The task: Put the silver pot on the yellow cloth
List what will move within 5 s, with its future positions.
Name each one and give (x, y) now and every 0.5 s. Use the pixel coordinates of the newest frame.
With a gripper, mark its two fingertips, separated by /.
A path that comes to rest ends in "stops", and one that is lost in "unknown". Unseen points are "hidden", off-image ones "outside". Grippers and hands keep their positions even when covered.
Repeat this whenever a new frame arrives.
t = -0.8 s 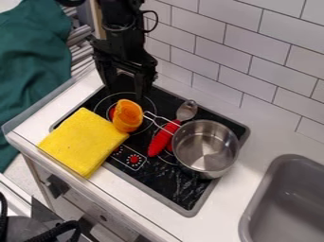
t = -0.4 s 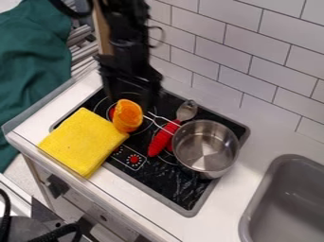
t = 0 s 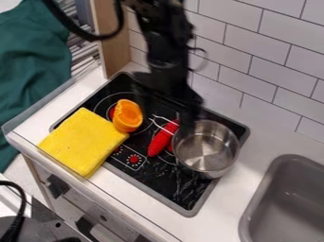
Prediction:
silver pot: (205, 148) (205, 148) (205, 148) (204, 147) (201, 143) (199, 140) (162, 125) (117, 109) (87, 104) (78, 119) (69, 134)
black robot gripper: (146, 119)/(184, 135) (169, 131)/(205, 149) (191, 143)/(226, 163) (210, 153)/(241, 173) (213, 156)/(233, 169) (216, 159)/(226, 165) (182, 145)/(190, 148) (139, 128)/(148, 127) (110, 122)/(118, 121) (101, 135)/(109, 136) (92, 148)/(100, 151)

